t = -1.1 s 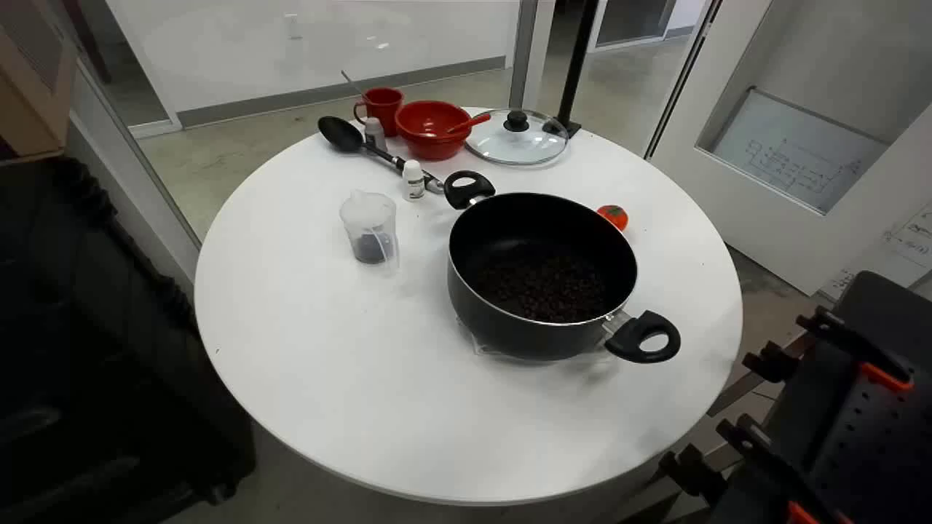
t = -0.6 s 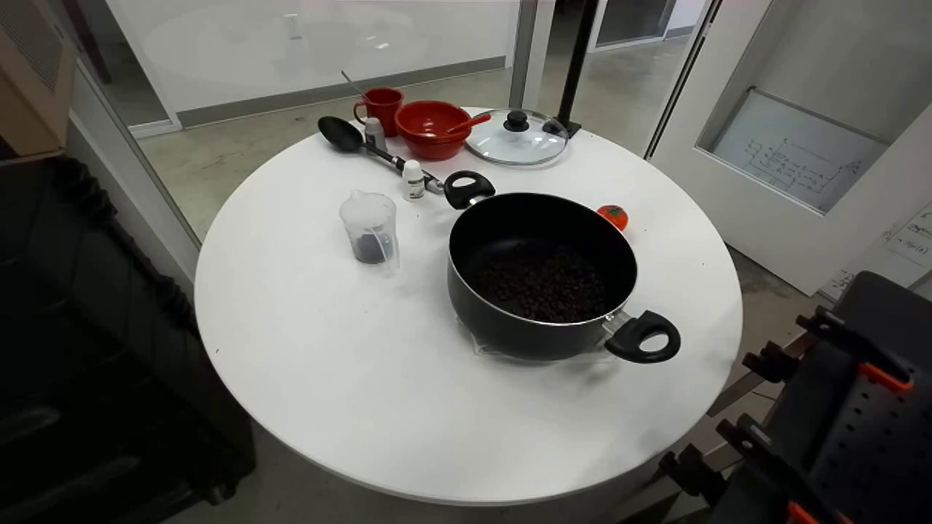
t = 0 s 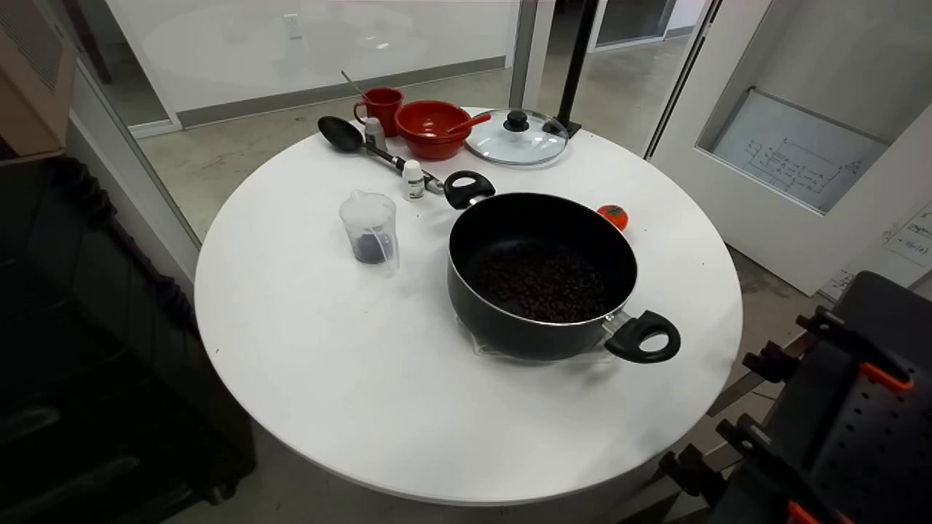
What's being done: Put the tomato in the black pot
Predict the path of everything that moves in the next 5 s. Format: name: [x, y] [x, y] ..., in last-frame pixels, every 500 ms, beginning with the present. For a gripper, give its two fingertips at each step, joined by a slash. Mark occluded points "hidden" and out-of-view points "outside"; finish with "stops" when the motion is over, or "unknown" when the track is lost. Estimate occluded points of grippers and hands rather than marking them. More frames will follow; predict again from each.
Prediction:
gripper: outside outside [744, 18]/[691, 36] [715, 85]/[664, 103] [698, 141]/[649, 155] [678, 166]/[636, 180] [675, 168]/[634, 183] [659, 190]/[616, 204] [634, 189]/[590, 200] [636, 206]/[594, 217] [630, 219]/[601, 227]

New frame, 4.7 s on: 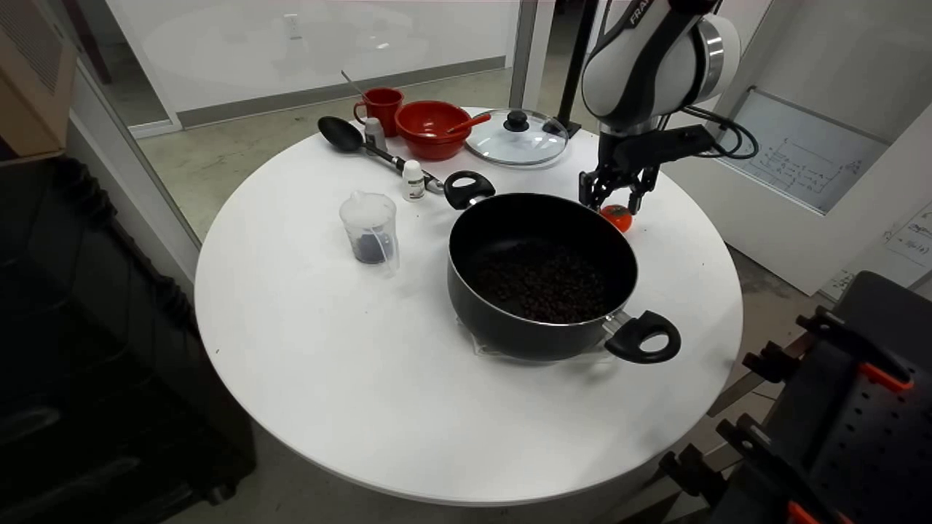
red tomato: [615, 220] [598, 199] [582, 177] [572, 174] [566, 183] [575, 227] [576, 277] [570, 296] stops
gripper: [632, 212]/[596, 222] [633, 221]/[604, 230] [606, 192]/[576, 201] [572, 139]/[540, 145] [571, 154]/[538, 162] [580, 221]/[551, 238] [579, 267]/[553, 287] [568, 284]/[542, 305] [571, 282]/[534, 312] [570, 241]/[528, 265] [571, 174]/[523, 194]

